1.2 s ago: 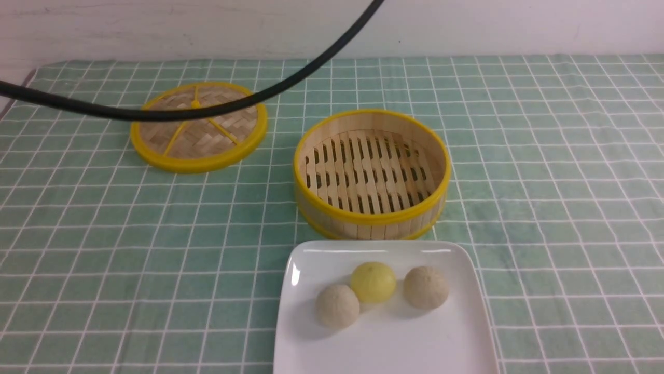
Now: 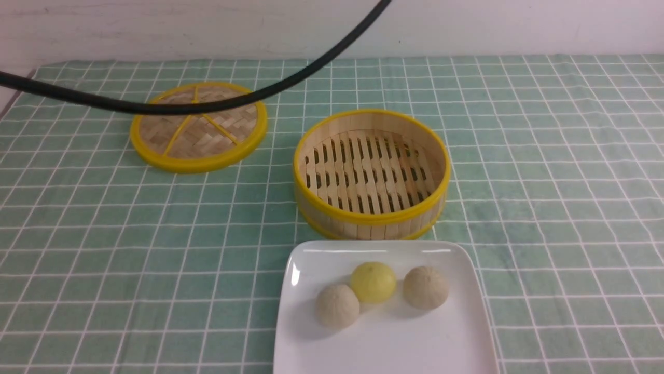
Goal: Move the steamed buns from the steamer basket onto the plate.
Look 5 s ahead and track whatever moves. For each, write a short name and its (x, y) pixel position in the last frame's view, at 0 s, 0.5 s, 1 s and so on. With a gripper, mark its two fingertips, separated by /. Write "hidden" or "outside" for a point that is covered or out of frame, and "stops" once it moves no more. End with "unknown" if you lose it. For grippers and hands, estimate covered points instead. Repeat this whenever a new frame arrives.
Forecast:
robot's left gripper: outside (179, 57)/(207, 65) (39, 212)/(70, 210) outside/(8, 331) outside outside stops

